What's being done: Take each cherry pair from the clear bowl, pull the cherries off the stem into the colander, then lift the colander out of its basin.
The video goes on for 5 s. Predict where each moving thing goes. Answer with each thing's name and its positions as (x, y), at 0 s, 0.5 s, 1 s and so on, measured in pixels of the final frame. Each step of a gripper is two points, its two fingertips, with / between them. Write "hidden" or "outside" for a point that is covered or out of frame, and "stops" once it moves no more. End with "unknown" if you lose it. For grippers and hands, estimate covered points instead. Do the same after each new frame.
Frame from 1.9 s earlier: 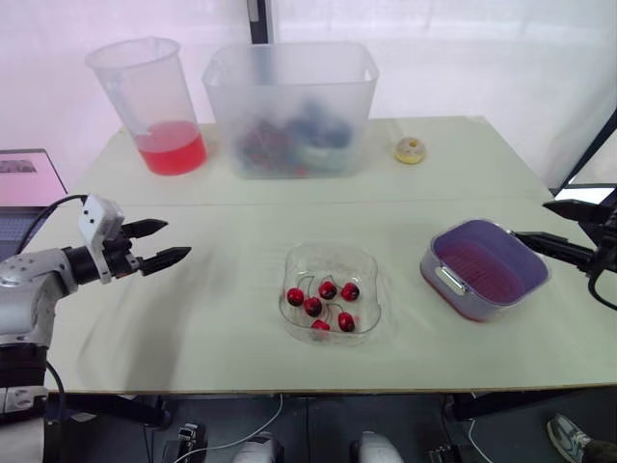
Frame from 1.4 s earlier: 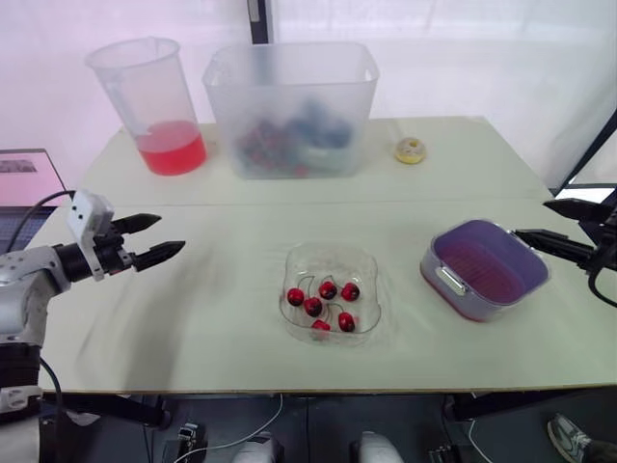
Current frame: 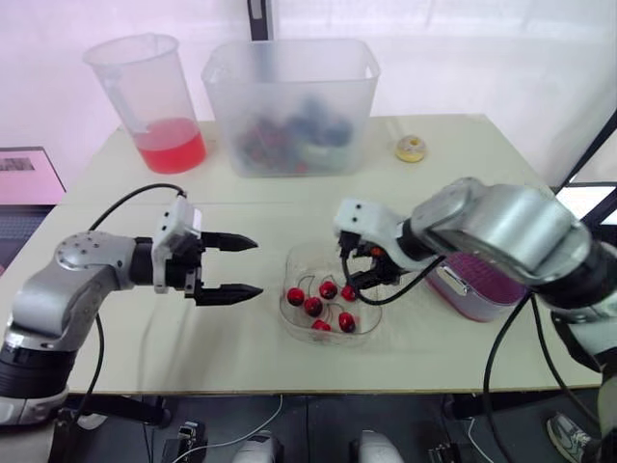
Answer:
red cherry: (351, 291) (351, 291) (351, 291) (351, 291) (352, 292) (356, 289) (354, 287) hidden hidden (331, 198) (325, 199)
red cherry: (329, 289) (331, 288) (332, 288) (333, 287) (333, 287) (336, 284) (332, 287) (310, 247) (308, 218) (306, 204) (299, 204)
green forked cherry stem: (333, 281) (334, 280) (335, 279) (335, 279) (335, 279) (338, 275) (335, 275) (314, 230) (309, 199) (306, 184) (302, 185)
left gripper: (258, 245)/(263, 290) (259, 247)/(265, 292) (259, 249)/(266, 294) (261, 250)/(268, 295) (263, 251)/(269, 297) (269, 255)/(276, 301) (270, 251)/(278, 296) (275, 217)/(285, 252) (290, 176)/(303, 197) (309, 160)/(321, 168) (322, 170)/(328, 173)
right gripper: (353, 253)/(347, 284) (352, 262)/(349, 292) (350, 271)/(351, 301) (351, 274)/(352, 300) (352, 278)/(350, 305) (356, 277)/(352, 300) (354, 278)/(354, 295) (331, 235)/(333, 252) (326, 204)/(329, 223) (323, 187)/(327, 209) (317, 188)/(321, 210)

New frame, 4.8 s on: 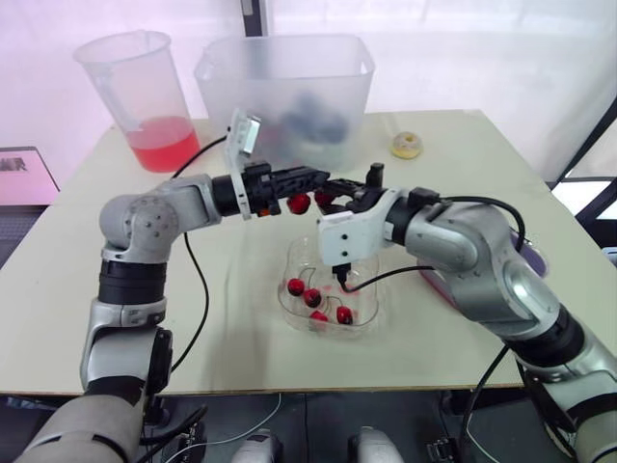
red cherry: (325, 198) (326, 202) (326, 195) (326, 198) (333, 213) (339, 230) (337, 231) (336, 235) (344, 245) (382, 260) (450, 266)
red cherry: (299, 203) (300, 207) (301, 201) (300, 203) (303, 216) (308, 231) (308, 231) (308, 232) (305, 230) (301, 225) (303, 221)
green forked cherry stem: (302, 183) (302, 187) (302, 182) (302, 184) (306, 198) (311, 212) (310, 212) (310, 214) (309, 212) (308, 208) (311, 204)
left gripper: (322, 172)/(330, 175) (322, 168)/(326, 171) (322, 163)/(325, 165) (325, 169)/(327, 171) (333, 182)/(335, 185) (341, 199)/(343, 202) (339, 198)/(341, 202) (340, 198)/(342, 202) (337, 197)/(339, 200) (332, 192)/(334, 194) (333, 186)/(336, 189)
right gripper: (317, 186)/(321, 208) (317, 190)/(321, 212) (319, 176)/(321, 216) (357, 190)/(343, 242) (371, 201)/(352, 234) (344, 215)/(332, 243) (336, 221)/(323, 244) (330, 226)/(323, 243) (339, 236)/(332, 251) (382, 248)/(372, 265) (461, 246)/(447, 269)

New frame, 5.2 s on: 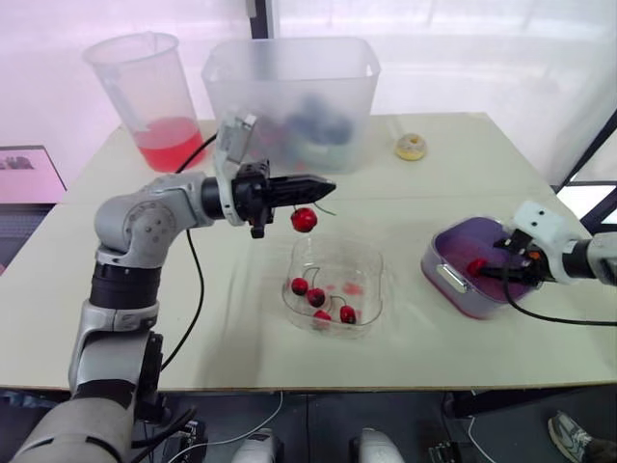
red cherry: (477, 268) (490, 255) hidden hidden hidden hidden hidden hidden (489, 254) (489, 254) (494, 257)
red cherry: (304, 220) (307, 213) (320, 212) (324, 215) (325, 217) (327, 222) (348, 248) (431, 239) (473, 260) (483, 272) (497, 280)
green forked cherry stem: (311, 203) (314, 195) (329, 194) (333, 198) (335, 200) (337, 203) (340, 205) (339, 205) (332, 202) (310, 200) (218, 241)
left gripper: (334, 183)/(336, 186) (335, 175)/(338, 177) (351, 173)/(354, 176) (357, 176)/(360, 179) (359, 179)/(362, 182) (361, 182)/(362, 186) (359, 184)/(362, 188) (359, 182)/(361, 185) (349, 180)/(351, 183) (325, 178)/(327, 180) (228, 223)/(231, 225)
right gripper: (493, 245)/(477, 271) (473, 197)/(454, 231) (361, 208)/(350, 236) (329, 203)/(315, 230) (321, 204)/(308, 226) (321, 213)/(312, 225) (343, 240)/(334, 251) (426, 232)/(415, 243) (473, 252)/(463, 261) (506, 217)/(479, 243) (476, 202)/(448, 233)

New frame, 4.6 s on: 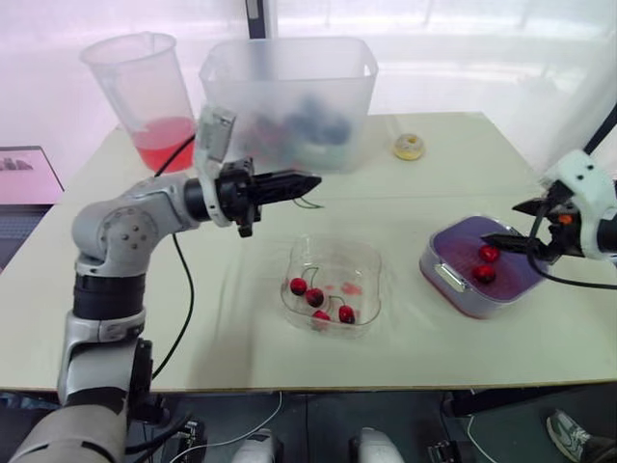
red cherry: (484, 274) (500, 282) (499, 279) (499, 277) hidden hidden hidden (496, 265) stops
red cherry: (315, 297) (319, 297) (316, 297) (314, 297) (313, 297) (313, 297) (312, 297) (309, 298) (316, 293) (327, 265) (329, 222)
red cherry: (299, 287) (304, 287) (301, 287) (298, 287) (297, 287) (297, 287) (296, 287) (293, 287) (299, 284) (307, 259) (304, 217)
green forked cherry stem: (305, 200) (197, 251) (198, 261) (198, 272) stops
green forked cherry stem: (311, 276) (315, 276) (313, 276) (310, 276) (309, 276) (309, 276) (309, 276) (306, 276) (310, 271) (317, 241) (316, 197)
left gripper: (319, 177)/(322, 179) (205, 234)/(208, 236) (211, 210)/(217, 222) (216, 185)/(226, 207) (224, 193)/(234, 223) (233, 208)/(242, 247) (240, 221)/(249, 266) (238, 221)/(249, 265) (239, 221)/(249, 265) (247, 199)/(256, 238) (266, 156)/(273, 185)
right gripper: (512, 207)/(481, 237) (467, 201)/(440, 231) (456, 204)/(431, 238) (445, 207)/(423, 244) (405, 225)/(385, 258) (359, 247)/(340, 274) (321, 269)/(304, 290) (314, 285)/(305, 302) (317, 285)/(308, 300) (327, 256)/(320, 272) (328, 212)/(326, 230)

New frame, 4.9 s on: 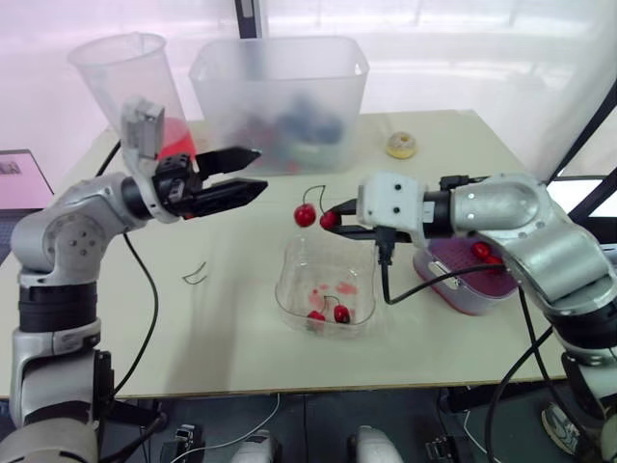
red cherry: (330, 221) (327, 228) (325, 236) (321, 242) (312, 242) (308, 232) (304, 222) (300, 211) (302, 212) (309, 217) (373, 219)
red cherry: (305, 215) (303, 224) (301, 232) (298, 238) (287, 232) (282, 225) (277, 217) (272, 209) (275, 210) (278, 212) (280, 215)
green forked cherry stem: (316, 196) (313, 204) (309, 212) (305, 218) (300, 215) (293, 206) (286, 198) (279, 189) (282, 190) (286, 193) (288, 196)
left gripper: (261, 152)/(268, 183) (287, 172)/(292, 193) (313, 191)/(317, 203) (332, 206)/(335, 210) (327, 205)/(330, 207) (320, 193)/(323, 196) (313, 182)/(316, 185) (306, 171)/(308, 174) (310, 173)/(313, 176) stops
right gripper: (329, 210)/(326, 229) (327, 218)/(325, 237) (325, 225)/(324, 244) (323, 230)/(323, 255) (326, 226)/(326, 275) (315, 217)/(313, 257) (305, 209)/(301, 238) (294, 201)/(288, 220) (296, 201)/(287, 223) (304, 208)/(296, 225) (369, 210)/(360, 226)

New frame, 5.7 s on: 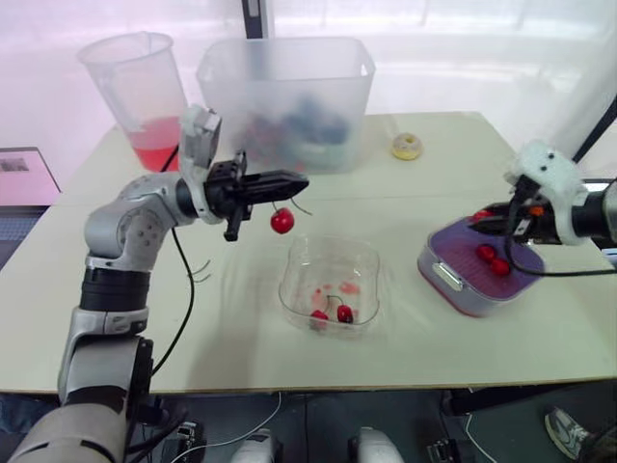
red cherry: (483, 220) (483, 238) (484, 256) (484, 266) hidden hidden hidden (478, 258) (475, 257) stops
red cherry: (281, 221) (289, 215) (296, 208) (309, 206) (320, 207) (321, 211) (347, 233) (442, 224) (471, 255) (472, 265) (469, 268)
green forked cherry stem: (289, 200) (296, 193) (303, 186) (316, 183) (327, 186) (324, 182) (317, 172) (280, 178) (258, 201) (216, 234) (188, 255)
left gripper: (307, 178)/(309, 182) (314, 169)/(317, 173) (321, 160)/(324, 163) (334, 156)/(337, 159) (348, 160)/(350, 163) (344, 157)/(347, 160) (335, 142)/(337, 145) (293, 150)/(296, 153) (270, 176)/(273, 179) (224, 210)/(227, 212) (193, 231)/(196, 233)
right gripper: (479, 211)/(468, 226) (440, 208)/(429, 230) (401, 205)/(390, 234) (352, 199)/(340, 231) (310, 196)/(299, 221) (306, 209)/(300, 221) (336, 230)/(328, 242) (433, 222)/(423, 234) (471, 245)/(459, 266) (489, 211)/(473, 243) (496, 181)/(478, 221)

